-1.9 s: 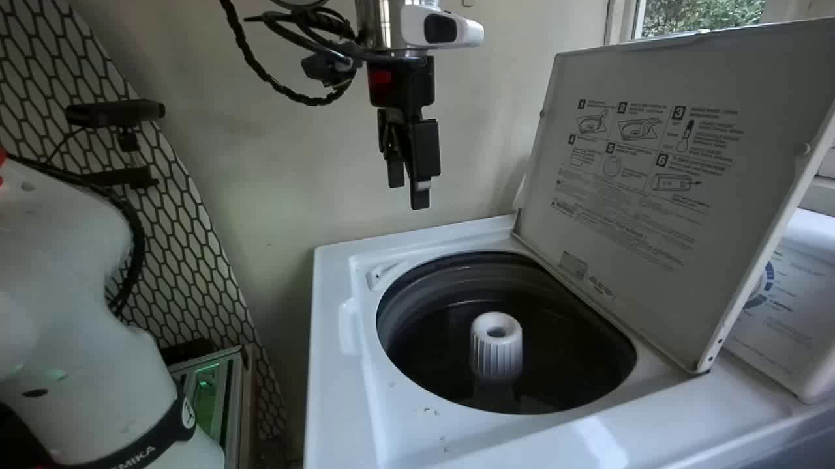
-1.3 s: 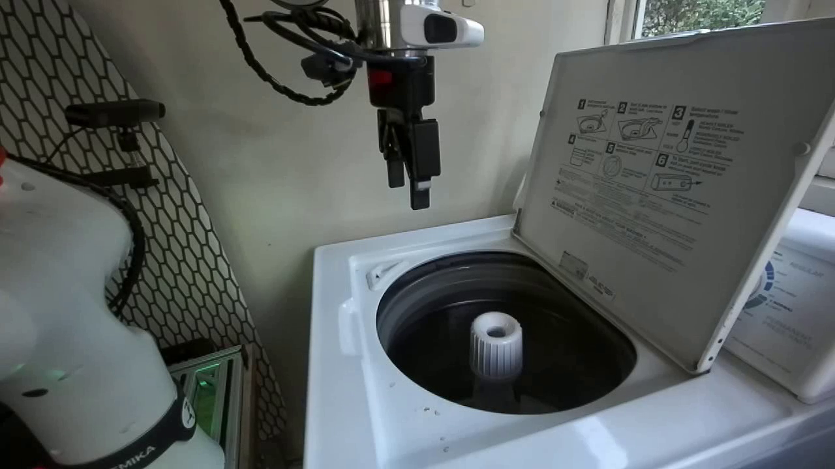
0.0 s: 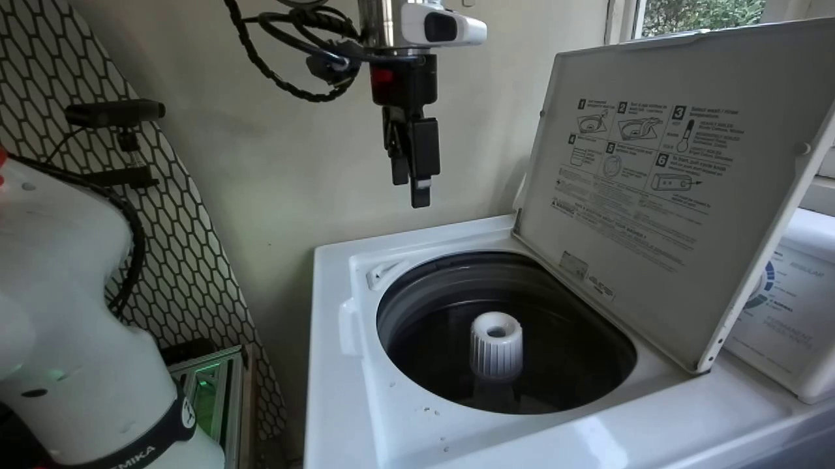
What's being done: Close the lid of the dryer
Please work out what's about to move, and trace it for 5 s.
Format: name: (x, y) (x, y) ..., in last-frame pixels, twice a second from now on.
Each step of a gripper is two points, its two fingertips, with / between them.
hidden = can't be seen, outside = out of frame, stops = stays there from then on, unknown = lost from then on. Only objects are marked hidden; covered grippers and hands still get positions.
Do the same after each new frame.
gripper: (420, 207)/(400, 186) (486, 158)/(479, 138) (552, 93)/(561, 75) (616, 40)/(645, 15) (637, 32)/(674, 6) (639, 32)/(676, 5) (646, 41)/(688, 15) (664, 50)/(707, 18) (663, 65)/(705, 36) (638, 54)/(682, 33) (630, 61)/(664, 39)

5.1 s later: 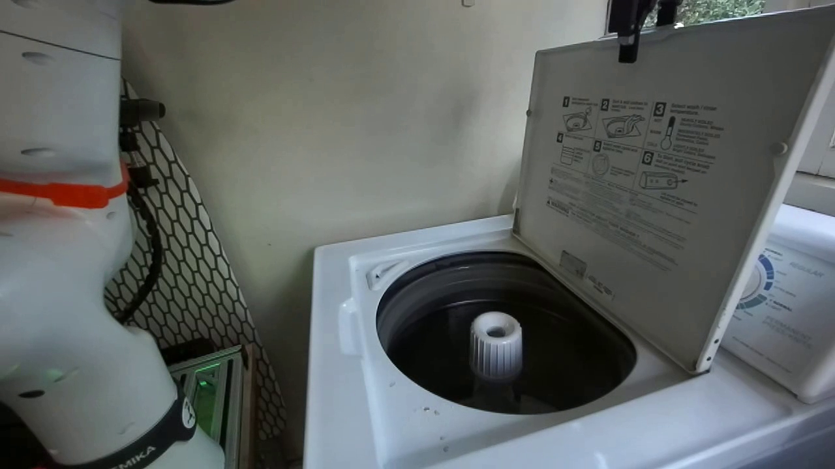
white machine lid: (660, 171) (649, 171) (635, 172) (626, 175) (625, 175) (624, 175) (620, 177) (617, 179) (614, 180) (607, 184) (600, 190)
gripper: (630, 61)/(663, 38) (604, 58)/(633, 35) (585, 78)/(608, 52) (572, 75)/(588, 38) (560, 81)/(569, 39) (561, 84)/(563, 40) (557, 82)/(560, 36) (550, 77)/(563, 29) (548, 78)/(570, 30) (536, 86)/(565, 39) (524, 95)/(552, 45)

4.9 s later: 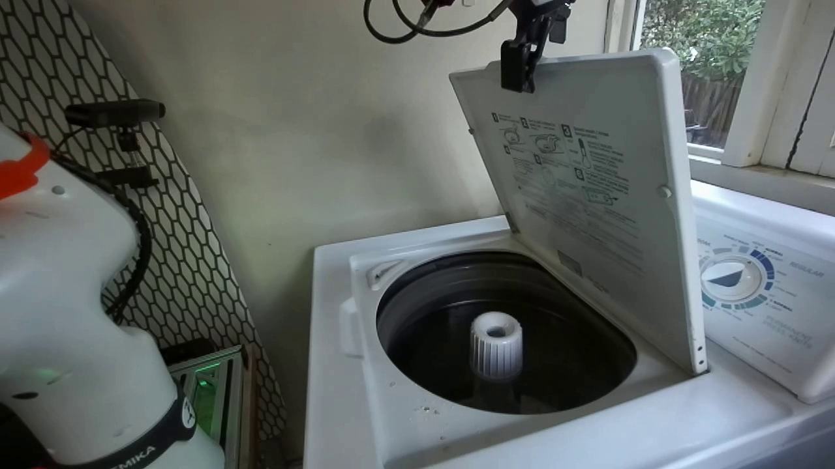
white machine lid: (603, 188) (593, 196) (582, 207) (572, 217) (565, 227) (559, 238) (550, 250) (545, 258) (538, 269) (526, 285) (517, 299)
gripper: (528, 93)/(556, 44) (511, 105)/(540, 54) (486, 127)/(519, 78) (469, 142)/(506, 96) (463, 147)/(501, 102) (445, 165)/(485, 121) (421, 195)/(459, 149) (420, 191)/(455, 142) (408, 203)/(443, 157) (381, 239)/(412, 192) (370, 261)/(399, 214)

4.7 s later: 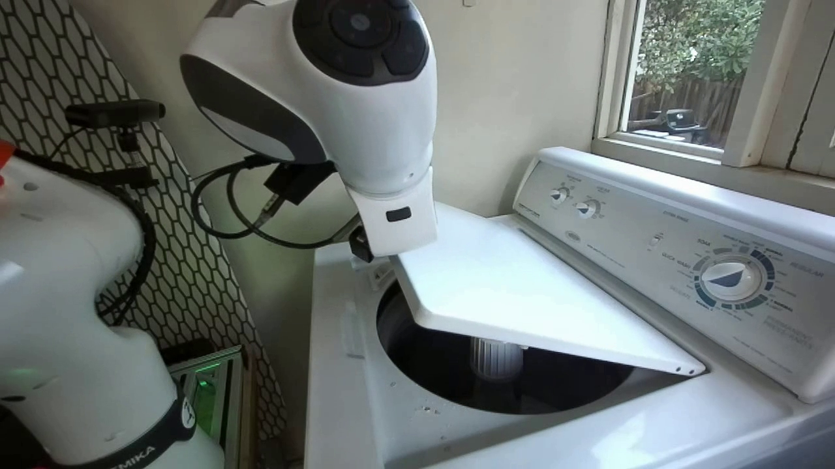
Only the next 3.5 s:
white machine lid: (522, 290) (515, 303) (508, 316) (503, 326) (499, 334) stops
gripper: (378, 245)/(408, 198) (366, 269)/(396, 223) (359, 293)/(391, 249) (355, 314)/(390, 272) (365, 310)/(406, 274) (369, 293)/(414, 261) (373, 234)/(417, 210) (377, 182)/(418, 165)

